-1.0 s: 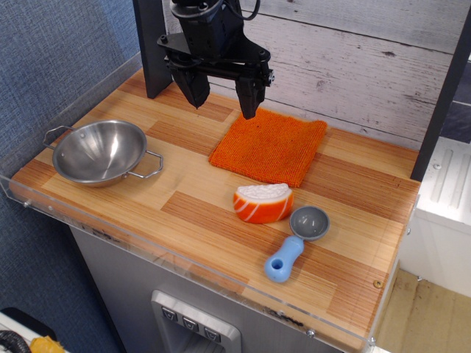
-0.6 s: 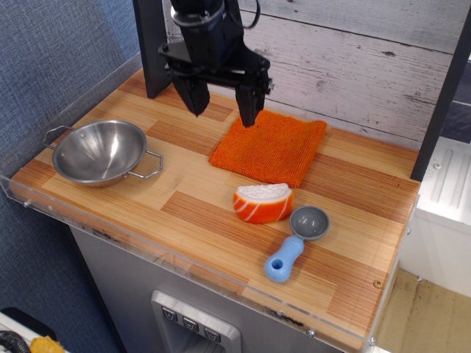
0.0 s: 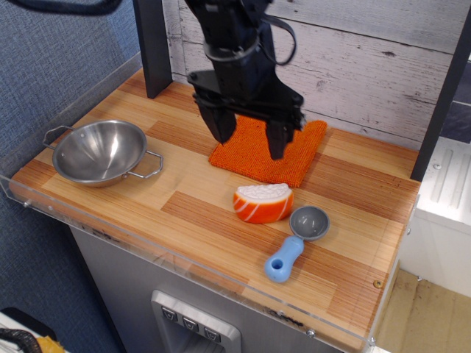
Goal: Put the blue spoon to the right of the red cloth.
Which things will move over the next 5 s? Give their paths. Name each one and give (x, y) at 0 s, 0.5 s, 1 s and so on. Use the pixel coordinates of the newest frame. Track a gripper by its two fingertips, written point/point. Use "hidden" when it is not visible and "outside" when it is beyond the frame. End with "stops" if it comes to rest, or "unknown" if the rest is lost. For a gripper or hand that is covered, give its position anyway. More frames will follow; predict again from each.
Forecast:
blue spoon with grey scoop: (297, 243) (297, 243) (297, 243) (297, 243) (297, 243) (297, 239) (288, 244) (306, 209) (343, 173) (379, 185) (390, 182)
black robot gripper: (222, 143)/(277, 159) (256, 194)/(314, 219) (272, 232)/(331, 257) (262, 251)/(320, 274) (258, 254)/(313, 276) (278, 250)/(308, 263) (270, 259)/(297, 270) (287, 225)/(315, 235) (322, 190)/(351, 199) (356, 202)/(384, 213) (369, 196)/(395, 205)

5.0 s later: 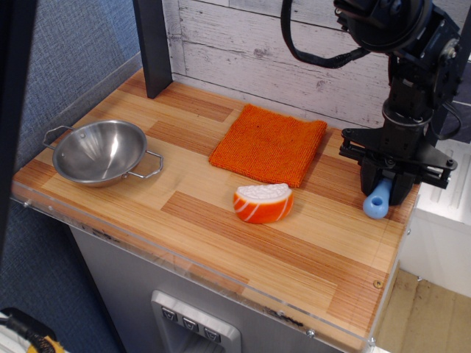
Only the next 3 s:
blue spoon with grey scoop: (390, 182) (382, 176) (370, 175) (357, 173) (350, 173) stops
black robot gripper: (369, 196)/(395, 205) (360, 190)/(386, 198) (349, 188)/(375, 196) (337, 186)/(363, 194) (328, 186)/(357, 194) (315, 176)/(366, 189) (317, 141)/(373, 152)

